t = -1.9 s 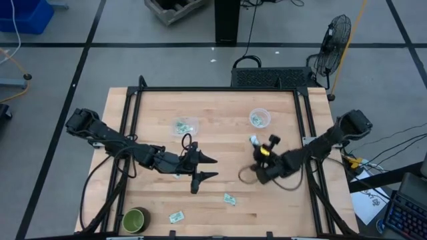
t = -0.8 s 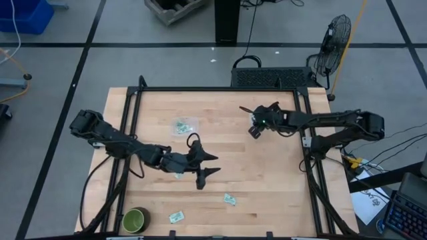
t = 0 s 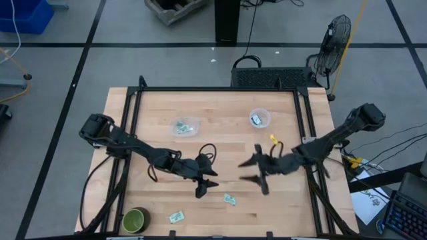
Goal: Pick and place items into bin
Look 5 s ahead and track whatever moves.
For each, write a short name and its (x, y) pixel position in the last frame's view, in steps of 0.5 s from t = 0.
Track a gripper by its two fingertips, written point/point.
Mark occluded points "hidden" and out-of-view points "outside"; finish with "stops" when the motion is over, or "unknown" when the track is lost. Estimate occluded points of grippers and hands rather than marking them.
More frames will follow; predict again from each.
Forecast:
robot's left gripper: (218, 175)/(219, 184) (224, 189)/(224, 200) (235, 194)/(234, 205) (236, 193)/(236, 203) (234, 193)/(234, 203) (235, 194)/(234, 197) (229, 188)/(229, 189) (211, 163)/(211, 164) (198, 135)/(198, 135) (187, 119)/(188, 120) (197, 128)/(199, 129)
robot's right gripper: (239, 176)/(238, 166) (247, 193)/(243, 181) (247, 192)/(243, 181) (247, 192)/(243, 181) (247, 193)/(243, 181) (247, 193)/(243, 181) (247, 193)/(243, 181) (247, 193)/(243, 182) (247, 193)/(243, 182) (247, 193)/(243, 181) (241, 192)/(238, 181)

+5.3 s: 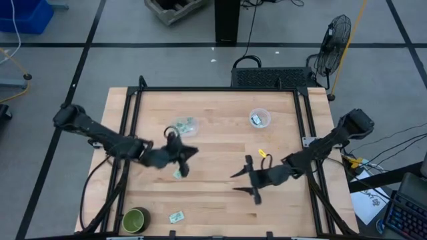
small teal and white packet: (179, 171) (179, 171) (179, 171) (179, 171) hidden hidden hidden hidden hidden (258, 118) hidden
robot's left gripper: (198, 148)/(199, 150) (186, 170)/(187, 172) (178, 179)/(178, 182) (178, 178)/(178, 181) (178, 177)/(178, 180) (178, 177)/(178, 180) (178, 176)/(178, 179) (179, 174)/(180, 176) (183, 170)/(183, 173) (187, 172)/(188, 174) (188, 173)/(189, 175)
robot's right gripper: (232, 188)/(230, 178) (202, 183)/(201, 174) (182, 180)/(182, 171) (179, 182)/(178, 174) (179, 177)/(179, 168) (180, 176)/(180, 172) (186, 173)/(186, 171) (204, 162)/(204, 162) (239, 133)/(239, 132) (256, 114)/(256, 113) (252, 118)/(257, 113)

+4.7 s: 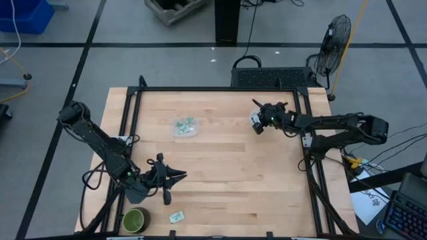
robot's left gripper: (187, 173)/(188, 175) (191, 171)/(192, 174) (192, 188)/(192, 196) (185, 204)/(184, 214) (186, 210)/(185, 219) (180, 213)/(180, 219) (178, 214)/(178, 222) (173, 210)/(174, 221) (171, 208)/(172, 219) (175, 207)/(176, 216) (182, 200)/(183, 202)
robot's right gripper: (257, 114)/(259, 113) (246, 125)/(250, 118) (243, 159)/(244, 150) (247, 169)/(247, 159) stops

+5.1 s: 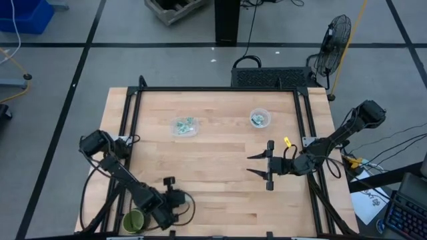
small teal and white packet: hidden (195, 171) (195, 173) hidden hidden hidden hidden hidden hidden hidden (186, 127)
robot's left gripper: (184, 197)/(184, 198) (192, 162)/(192, 162) (198, 158)/(199, 159) (200, 165)/(202, 175) (200, 163)/(202, 174) (199, 168)/(200, 174) (198, 166)/(199, 167) (194, 139)/(194, 139) (189, 122)/(189, 122) (192, 128)/(195, 134) (196, 166)/(196, 168)

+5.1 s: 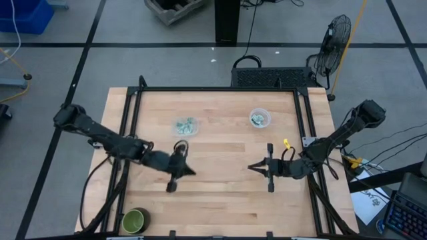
robot's left gripper: (196, 173)/(196, 173) (193, 187)/(193, 188) (177, 177)/(177, 178) (167, 168)/(166, 169) (161, 163)/(160, 164) (163, 156)/(162, 157) stops
robot's right gripper: (248, 167)/(248, 167) (262, 176)/(262, 176) (272, 169)/(272, 169) (274, 158)/(274, 158) (273, 152)/(273, 152) (271, 149)/(271, 149) stops

